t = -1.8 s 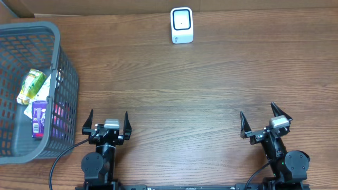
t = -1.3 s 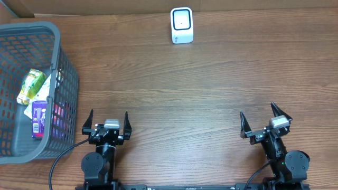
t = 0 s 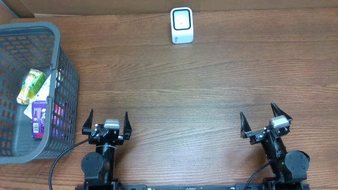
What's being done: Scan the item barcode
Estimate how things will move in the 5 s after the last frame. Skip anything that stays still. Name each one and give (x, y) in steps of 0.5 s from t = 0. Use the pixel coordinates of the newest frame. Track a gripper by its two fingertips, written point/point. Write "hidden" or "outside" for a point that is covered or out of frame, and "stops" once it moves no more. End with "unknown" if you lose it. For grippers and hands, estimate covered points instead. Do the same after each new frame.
left gripper: (92, 109)/(127, 112) (92, 109)/(127, 112) (92, 109)/(127, 112) (92, 109)/(127, 112) (92, 109)/(127, 112) (92, 109)/(127, 112) (92, 110)/(127, 111) (92, 109)/(126, 109) (95, 98)/(126, 96) (101, 77)/(126, 72) (94, 66)/(112, 63)
right gripper: (241, 111)/(272, 102) (241, 111)/(272, 102) (241, 111)/(272, 102) (241, 111)/(272, 102) (241, 111)/(272, 102) (242, 111)/(273, 102) (244, 109)/(276, 103) (245, 109)/(276, 104) (250, 105)/(281, 101) (255, 86)/(284, 86) (251, 66)/(269, 72)

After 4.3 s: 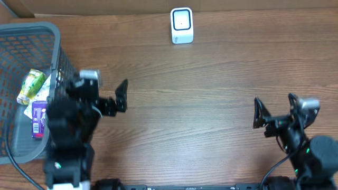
left gripper: (98, 84)/(127, 79) (106, 67)/(125, 61) (65, 68)/(84, 74) (32, 75)/(49, 87) (22, 85)/(36, 94) (31, 99)/(42, 108) (25, 97)/(33, 104) (0, 77)/(3, 79) (15, 85)/(27, 94) (35, 107)/(44, 115) (33, 109)/(38, 116)
right gripper: (256, 98)/(290, 93) (253, 69)/(275, 74) (246, 69)/(261, 75) (242, 73)/(252, 79) (241, 74)/(252, 80) (239, 74)/(250, 78) (237, 73)/(248, 77) (237, 73)/(248, 77) (237, 76)/(248, 79) stops

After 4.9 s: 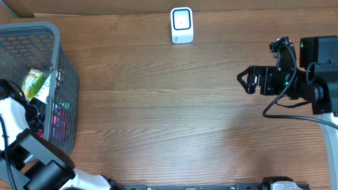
purple packet: (49, 122) (28, 107) (13, 80) (82, 89) (151, 97) (181, 100) stops
teal packet: (50, 112) (50, 112) (50, 112) (50, 112) (50, 112) (50, 112) (50, 112) (50, 112) (50, 112) (51, 112) (43, 102)
left gripper: (37, 113)/(42, 120) (17, 91)/(22, 97) (0, 63)/(2, 69) (72, 75)/(78, 78) (143, 86)/(154, 88) (168, 79)/(184, 81) (98, 40)/(113, 55) (41, 46)/(53, 62) (33, 84)/(42, 91) (39, 103)/(47, 105) (37, 94)/(43, 98)

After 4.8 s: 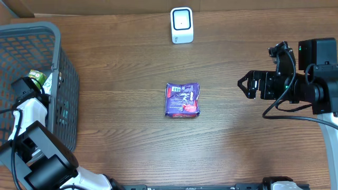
teal packet: (51, 112) (32, 85) (36, 64) (137, 69) (152, 103) stops
left gripper: (42, 105)/(49, 107) (28, 79)/(35, 85) (37, 59)/(43, 69) (138, 64)/(138, 77) (145, 98)/(161, 100) (119, 68)/(134, 77) (77, 38)/(82, 53) (57, 59)/(66, 66) (38, 80)/(50, 78) (41, 82)/(50, 80) (43, 83)/(50, 81)

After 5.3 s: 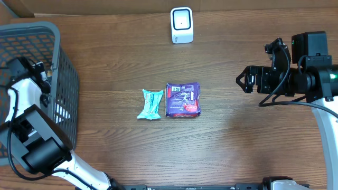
purple packet: (183, 100) (183, 100) (183, 100) (183, 100) (188, 102) (196, 105) (199, 106) stops
teal packet: (151, 105) (151, 105) (151, 105) (151, 105) (159, 106) (168, 108) stops
white tube with gold cap: (51, 96) (15, 71) (108, 74) (128, 93) (144, 101) (150, 102) stops
left gripper: (43, 82)/(50, 80) (11, 55)/(20, 58) (107, 62)/(114, 64) (124, 86)/(134, 87) (140, 94)/(150, 95) (143, 91)/(158, 93) (91, 45)/(104, 60) (26, 40)/(37, 57) (12, 61)/(25, 71) (21, 75)/(36, 74) (26, 82)/(40, 80)

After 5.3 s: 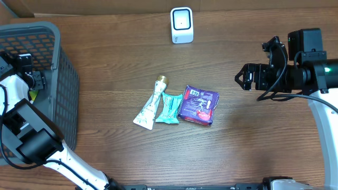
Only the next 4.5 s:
purple packet: (199, 106) (199, 106) (199, 106) (199, 106) (199, 106) (199, 106) (199, 106) (209, 110) stops
teal packet: (170, 108) (170, 108) (170, 108) (170, 108) (170, 108) (170, 108) (170, 108) (178, 112) stops
white tube with gold cap: (151, 103) (151, 103) (151, 103) (151, 103) (151, 103) (151, 103) (151, 103) (163, 105) stops
green and yellow pouch: (32, 89) (32, 89) (33, 87) (54, 85) (88, 84) (121, 82) (134, 97) (155, 94) stops
left gripper: (29, 85)/(42, 83) (29, 86)/(41, 84) (30, 86)/(40, 83) (50, 83)/(61, 82) (84, 81)/(95, 81) (117, 78)/(129, 79) (130, 92)/(142, 93) (150, 90)/(162, 91) (128, 73)/(145, 71) (115, 62)/(135, 56)
right gripper: (235, 78)/(244, 79) (235, 78)/(244, 79) (235, 78)/(244, 79) (235, 77)/(244, 79) (235, 76)/(244, 78) (234, 75)/(244, 77) (234, 75)/(244, 77) (233, 75)/(241, 77) (227, 81)/(235, 83) (209, 98)/(217, 105)

